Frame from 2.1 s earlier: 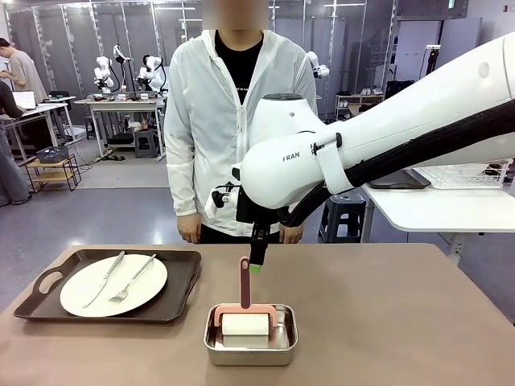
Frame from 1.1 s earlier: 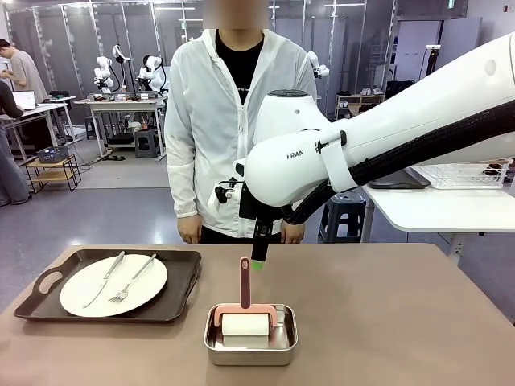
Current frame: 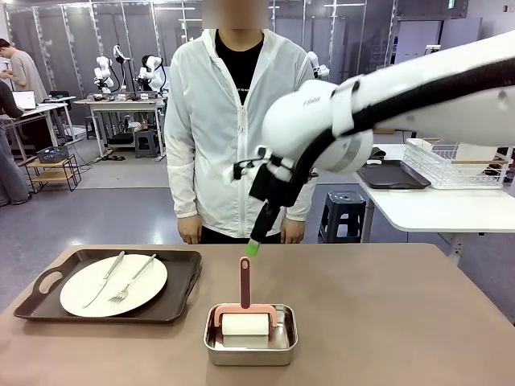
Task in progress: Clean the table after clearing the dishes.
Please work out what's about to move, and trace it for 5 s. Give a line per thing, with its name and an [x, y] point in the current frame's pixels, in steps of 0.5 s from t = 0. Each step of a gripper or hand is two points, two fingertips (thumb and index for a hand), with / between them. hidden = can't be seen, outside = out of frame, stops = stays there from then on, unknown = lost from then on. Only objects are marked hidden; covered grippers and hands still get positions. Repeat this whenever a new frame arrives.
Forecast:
dark brown tray: [111, 286] [111, 286] [111, 286] [111, 286] [111, 286] [111, 286] [111, 286] [116, 283] [145, 269] [238, 233] [336, 192]
white plate: [113, 285] [113, 285] [113, 285] [113, 285] [113, 285] [113, 285] [113, 285] [119, 282] [146, 269] [236, 231] [334, 191]
silver knife: [105, 279] [105, 279] [105, 279] [105, 279] [105, 279] [105, 279] [105, 279] [111, 276] [136, 264] [223, 231] [324, 193]
silver fork: [132, 280] [132, 280] [132, 280] [132, 280] [132, 280] [132, 280] [132, 280] [137, 277] [161, 264] [245, 226] [336, 187]
hand on the left: [200, 239]/[196, 244] [200, 239]/[197, 244] [200, 239]/[197, 244] [199, 239]/[195, 245] [194, 239]/[190, 246] [174, 240]/[169, 246] [116, 243]/[109, 251] [78, 249]/[67, 256] [106, 246]/[93, 250] [183, 223]/[175, 228] [290, 201]/[283, 208]
hand on the right: [282, 239]/[287, 244] [283, 239]/[287, 244] [283, 239]/[287, 244] [282, 239]/[286, 245] [279, 239]/[283, 246] [272, 240]/[276, 246] [244, 242]/[249, 250] [212, 247]/[218, 256] [217, 245]/[224, 251] [273, 208]/[281, 211] [327, 171]/[335, 172]
robot's right gripper: [260, 236]/[249, 252] [283, 224]/[274, 208] [350, 222]/[345, 199] [445, 224]/[445, 196] [509, 244]/[513, 212] [513, 249]/outside stops

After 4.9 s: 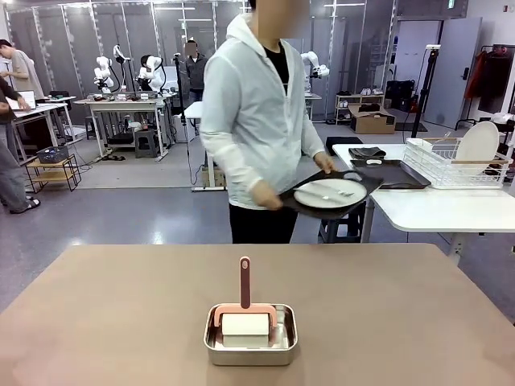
dark brown tray: [332, 194] [356, 184] [380, 174] [391, 171] stops
white plate: [330, 193] [352, 181] [374, 170] [387, 169] stops
silver knife: [319, 195] [345, 184] [371, 172] [385, 171] [388, 174] [388, 174] [388, 174] [386, 147] [386, 130] [384, 122] [379, 116]
silver fork: [332, 189] [353, 178] [374, 168] [386, 167] [390, 170] stops
dark grey cloth: [367, 153] [367, 153] [367, 153] [367, 153] [367, 153] [367, 153] [367, 152] [375, 130] [386, 127] [382, 125] [376, 118]
hand on the left: [281, 203]/[274, 210] [325, 192]/[319, 199] [369, 181]/[363, 189] [386, 177]/[380, 186] [385, 176]/[379, 184] [380, 166]/[376, 173] [386, 172]/[383, 178] [390, 150]/[386, 158] [380, 132]/[378, 140] [372, 127]/[371, 135] [373, 123]/[371, 131]
hand on the right: [327, 171]/[335, 172] outside outside outside outside [360, 145]/[366, 145] outside [361, 126]/[368, 123] [373, 123]/[382, 121] [376, 120]/[387, 119] [369, 113]/[377, 109]
robot's left gripper: outside [20, 169]/[12, 175] [101, 194]/[101, 175] [138, 223]/[145, 199] [134, 220]/[141, 196] [163, 235]/[173, 212] [199, 262]/[210, 241] [230, 280]/[237, 260] [240, 288]/[245, 269] [244, 291]/[248, 273] [246, 294]/[248, 282]

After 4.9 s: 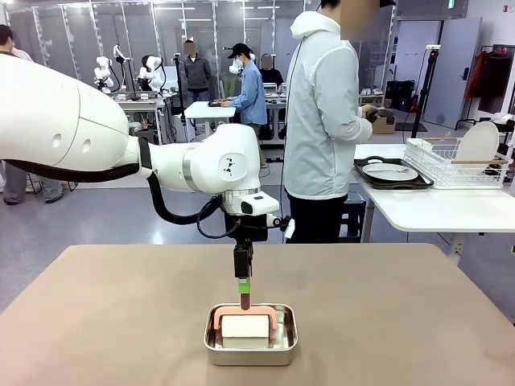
pink lint roller: [245, 308] [245, 308] [245, 305] [237, 257] [196, 244] [193, 251] [191, 257] [188, 264] [180, 280] [174, 279] [136, 277]
silver knife: [379, 115] [380, 121] [373, 119] [420, 127] [418, 140] [418, 142] [419, 145] stops
silver fork: [390, 170] [390, 170] [390, 170] [390, 170] [390, 170] [385, 161] [380, 152] [375, 142] [373, 130] [379, 129] [392, 115]
dark grey cloth: [374, 117] [385, 123] [370, 123] hidden hidden hidden hidden [379, 146] [373, 134] [381, 136] hidden
hand on the left: [371, 123]/[369, 131] [379, 123]/[377, 130] [373, 121]/[373, 129] [422, 118]/[421, 126] [416, 125]/[416, 133] [402, 130]/[401, 138] [388, 135]/[385, 142] [374, 141]/[370, 147] [377, 126]/[373, 133] [380, 123]/[377, 130] [390, 117]/[390, 125]
robot's left gripper: [245, 294]/[249, 280] [245, 293]/[247, 286] [245, 288]/[245, 287] [233, 241]/[231, 238] [185, 229]/[180, 230] [186, 231]/[181, 231] [176, 239]/[171, 240] [177, 251]/[172, 254] [167, 268]/[163, 273] [161, 268]/[156, 272] [133, 267]/[128, 271]

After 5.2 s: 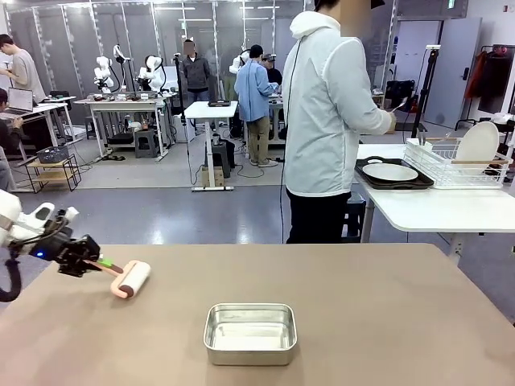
pink lint roller: [121, 277] [80, 273] [41, 268] [14, 254] [10, 226] [10, 230] [14, 230] [21, 227] [66, 235] [121, 245] [164, 252]
white plate: [389, 172] [389, 172] [389, 172] [389, 172] [389, 170] [377, 148] [378, 144] [384, 147] [399, 139] [418, 130] [440, 117]
silver fork: [397, 109] [417, 123] [424, 142] [424, 147] stops
dark grey cloth: hidden [356, 139] [352, 142] hidden [373, 141] [384, 135] [380, 135] [372, 137] [370, 139] [369, 141] [365, 142]
hand on the left: [394, 115]/[395, 123] [416, 119]/[417, 126] [412, 138]/[411, 146] [395, 169]/[400, 173] [396, 172]/[395, 179] [382, 144]/[378, 152] [382, 138]/[376, 146] [385, 140]/[379, 146] [397, 133]/[391, 140] [412, 125]/[405, 133] [435, 113]/[426, 123]
robot's left gripper: [113, 266]/[109, 270] [66, 261]/[60, 265] [30, 252]/[23, 255] [3, 241]/outside outside [1, 215]/outside [0, 212]/outside [3, 212]/outside [81, 182]/[75, 179] [140, 210]/[140, 203] [162, 236]/[163, 228]

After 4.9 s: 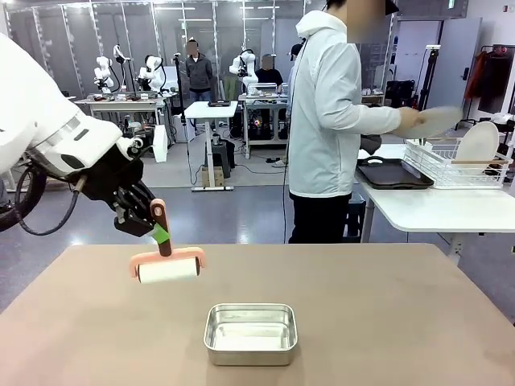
pink lint roller: [166, 253] [191, 262] [226, 274] [251, 287] [257, 299] [254, 305] [252, 307] [252, 308] stops
white plate: [432, 122] [446, 127] [453, 138] [458, 145] stops
dark grey cloth: [368, 143] hidden hidden hidden [358, 149] [365, 152] stops
hand on the left: [424, 119]/[417, 128] [448, 117]/[443, 126] [463, 122]/[464, 129] [463, 139]/[463, 146] [403, 178]/[397, 185] [335, 202]/[329, 209] [337, 199]/[331, 204] [340, 199]/[333, 203] [345, 198]/[339, 203] [289, 208]/[283, 214] [233, 219]/[228, 225]
hand on the right: outside outside outside outside outside [355, 147]/[363, 147] [357, 150]/[365, 152] outside outside outside [296, 220]/[298, 228]
robot's left gripper: [165, 238]/[165, 230] [160, 230]/[160, 222] [220, 258]/[220, 250] [260, 271]/[260, 264] [261, 285]/[261, 279] [260, 293]/[257, 280] [258, 291]/[255, 273] [255, 286]/[251, 263] [256, 287]/[252, 265] [256, 287]/[252, 265] [225, 234]/[217, 228]

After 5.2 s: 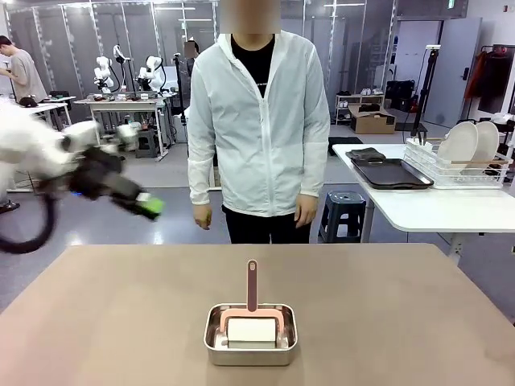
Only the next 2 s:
hand on the left: [210, 223]/[206, 229] [223, 228]/[220, 235] [234, 239]/[231, 244] [220, 240]/[217, 245] [206, 240]/[203, 246]
hand on the right: [296, 220]/[298, 228] [314, 238]/[318, 244] [311, 240]/[315, 246] [300, 240]/[305, 246] [290, 240]/[295, 246]
robot's left gripper: [174, 211]/[171, 216] [28, 214]/[44, 235] outside outside outside

